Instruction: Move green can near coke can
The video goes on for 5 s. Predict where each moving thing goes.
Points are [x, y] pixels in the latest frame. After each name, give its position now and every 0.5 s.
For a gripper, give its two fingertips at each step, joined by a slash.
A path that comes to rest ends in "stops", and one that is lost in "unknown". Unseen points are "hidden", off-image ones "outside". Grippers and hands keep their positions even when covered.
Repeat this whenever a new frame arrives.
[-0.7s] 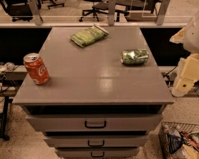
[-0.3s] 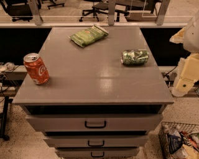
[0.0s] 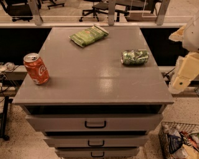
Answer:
green can: [135, 57] [135, 57] [135, 57] [135, 57] [135, 57] [135, 57] [135, 57] [135, 53] [135, 44] [130, 45] [109, 46]
robot gripper: [173, 91]/[170, 38] [155, 76]/[159, 30] [140, 66]/[146, 27] [131, 67]/[136, 32] [130, 68]/[135, 36] [132, 68]/[135, 42] [132, 65]/[133, 50] [133, 61]/[134, 46] [132, 53]/[134, 37] [128, 54]/[129, 37] [109, 56]/[108, 38]

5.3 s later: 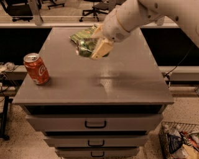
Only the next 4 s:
green can: [93, 48] [75, 55] [68, 60] [64, 64] [62, 66] [60, 69] [59, 71] stops
red coke can: [36, 69] [36, 69] [36, 69] [36, 69] [34, 69] [33, 69] stops
robot gripper: [94, 58]/[91, 39] [76, 66]/[74, 46] [68, 70]/[66, 51] [64, 73]/[62, 55] [62, 76]/[60, 58] [61, 78]/[58, 60] [61, 85]/[58, 54] [67, 88]/[63, 47] [74, 84]/[71, 43]

